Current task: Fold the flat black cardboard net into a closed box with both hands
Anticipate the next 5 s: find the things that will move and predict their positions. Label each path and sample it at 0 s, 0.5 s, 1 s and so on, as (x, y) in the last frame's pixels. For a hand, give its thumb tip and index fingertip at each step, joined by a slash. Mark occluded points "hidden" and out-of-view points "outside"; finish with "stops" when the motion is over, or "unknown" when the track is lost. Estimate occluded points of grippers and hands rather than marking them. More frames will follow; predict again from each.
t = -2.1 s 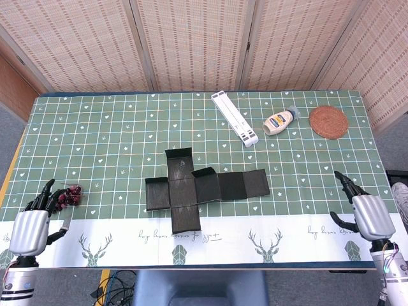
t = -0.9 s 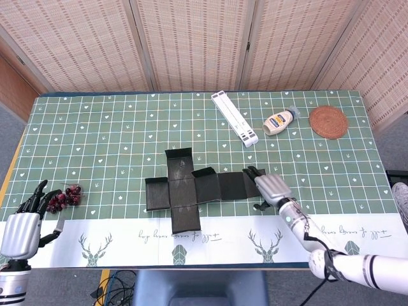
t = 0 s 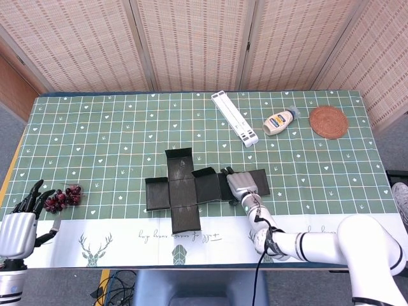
black cardboard box net: (198, 189) (198, 189) (195, 188) (193, 187) (193, 189) (194, 189) (194, 190) (197, 191) (199, 194) (199, 199) (198, 205)
left hand: (58, 220)/(55, 190) (64, 213)/(62, 185) (93, 197)/(94, 173) (121, 199)/(127, 165) (136, 197)/(143, 161) (136, 199)/(145, 163) (142, 202)/(150, 164) (154, 210)/(161, 168) (167, 215)/(174, 171) (174, 219)/(180, 176) (177, 226)/(183, 183)
right hand: (229, 202)/(221, 170) (229, 200)/(221, 168) (226, 200)/(218, 168) (222, 199)/(213, 167) (221, 198)/(210, 166) (223, 198)/(212, 166) (224, 198)/(212, 166) (223, 199)/(210, 168) (221, 200)/(206, 171) (218, 202)/(199, 178) (216, 205)/(194, 185)

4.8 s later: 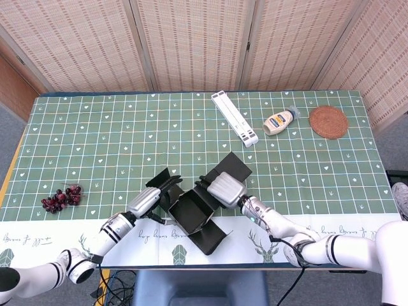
black cardboard box net: (199, 203) (197, 207) (197, 210) (196, 210) (195, 208) (193, 202) (178, 189) (166, 173) (163, 168) (163, 171) (164, 171)
left hand: (177, 222)/(182, 180) (177, 230)/(185, 187) (178, 236)/(188, 194) (180, 240)/(184, 202) (181, 239)/(180, 205) (177, 233)/(176, 200) (167, 222)/(161, 189) (155, 203)/(145, 173) (153, 195)/(144, 169) (152, 198)/(144, 171) (156, 205)/(148, 173)
right hand: (217, 204)/(195, 182) (215, 207)/(192, 188) (213, 210)/(189, 193) (209, 211)/(184, 195) (208, 210)/(181, 193) (210, 209)/(180, 190) (224, 195)/(203, 166) (235, 193)/(222, 159) (221, 197)/(212, 156) (212, 196)/(196, 155) (199, 195)/(182, 159)

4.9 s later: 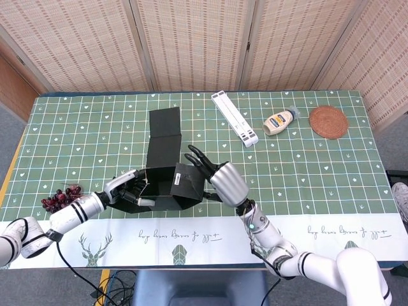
black cardboard box net: (164, 170) (167, 173) (175, 186) (177, 190) (178, 191) (179, 191) (179, 191) (180, 191) (181, 193) (183, 194) (184, 196)
left hand: (155, 203)/(147, 172) (161, 210)/(155, 178) (168, 221)/(164, 188) (169, 225)/(166, 191) (170, 227)/(168, 192) (171, 228)/(169, 192) (171, 228)/(169, 192) (173, 228)/(170, 192) (174, 229)/(172, 195) (175, 231)/(174, 196) (175, 232)/(176, 198)
right hand: (201, 194)/(185, 155) (190, 201)/(170, 174) (194, 211)/(172, 192) (194, 216)/(171, 199) (192, 217)/(169, 203) (190, 218)/(167, 205) (191, 218)/(170, 207) (192, 219)/(174, 209) (193, 221)/(176, 213) (192, 226)/(179, 219) (193, 228)/(183, 223)

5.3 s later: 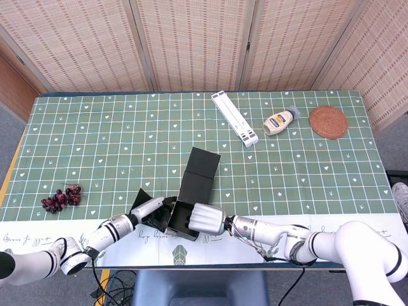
black cardboard box net: (184, 197) (183, 193) (182, 185) (182, 185) (178, 185) (167, 183) (163, 184) (160, 185) (164, 179) (183, 160) (196, 152)
left hand: (176, 233)/(177, 199) (177, 229)/(175, 195) (176, 221)/(174, 184) (168, 220)/(171, 178) (156, 219)/(158, 175) (152, 220)/(152, 175) (150, 219)/(149, 174) (145, 218)/(143, 172) (136, 209)/(130, 163) (127, 193)/(114, 149) (135, 186)/(122, 141)
right hand: (194, 229)/(186, 225) (194, 225)/(184, 218) (204, 212)/(180, 195) (222, 213)/(198, 184) (224, 215)/(204, 185) (207, 211)/(190, 177) (196, 214)/(184, 176) (185, 216)/(180, 177) (184, 209)/(187, 173) (199, 194)/(210, 160) (206, 188)/(221, 156)

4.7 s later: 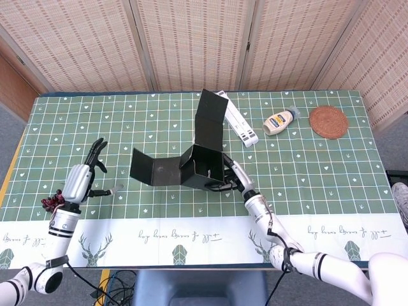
black cardboard box net: (193, 152) (198, 152) (195, 159) (196, 161) (188, 165) (181, 169) (180, 174) (181, 176) stops
left hand: (123, 186)/(107, 142) (142, 185)/(132, 141) (161, 191)/(161, 144) (175, 196)/(183, 157) (173, 202)/(187, 170) (172, 209)/(189, 181) (173, 214)/(188, 188) (174, 219)/(191, 196) (175, 223)/(190, 202) (175, 225)/(189, 205) (175, 225)/(188, 207)
right hand: (207, 187)/(221, 154) (206, 189)/(221, 157) (202, 196)/(216, 163) (200, 200)/(212, 166) (196, 203)/(205, 169) (193, 207)/(198, 171) (194, 210)/(197, 175) (196, 214)/(199, 180) (198, 216)/(200, 182) stops

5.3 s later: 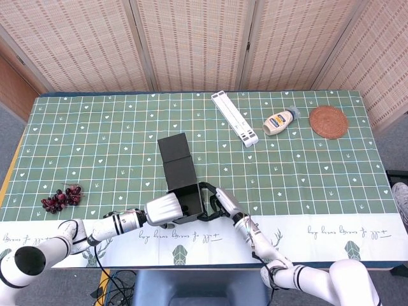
black cardboard box net: (181, 179) (184, 176) (189, 170) (193, 167) (188, 166) (173, 175) (173, 175) (177, 177) stops
left hand: (175, 226)/(187, 208) (173, 224)/(186, 205) (170, 222)/(184, 200) (168, 220)/(183, 194) (164, 216)/(183, 179) (157, 217)/(170, 177) (157, 219)/(165, 177) (154, 219)/(158, 177) (154, 218)/(153, 177) (157, 219)/(155, 181) (166, 219)/(161, 182)
right hand: (198, 218)/(199, 184) (199, 216)/(202, 182) (201, 212)/(207, 178) (203, 208)/(210, 176) (197, 207)/(205, 175) (193, 215)/(196, 177) (196, 231)/(197, 191) (201, 233)/(198, 189) (212, 219)/(209, 169) (218, 211)/(217, 159) (222, 212)/(220, 161)

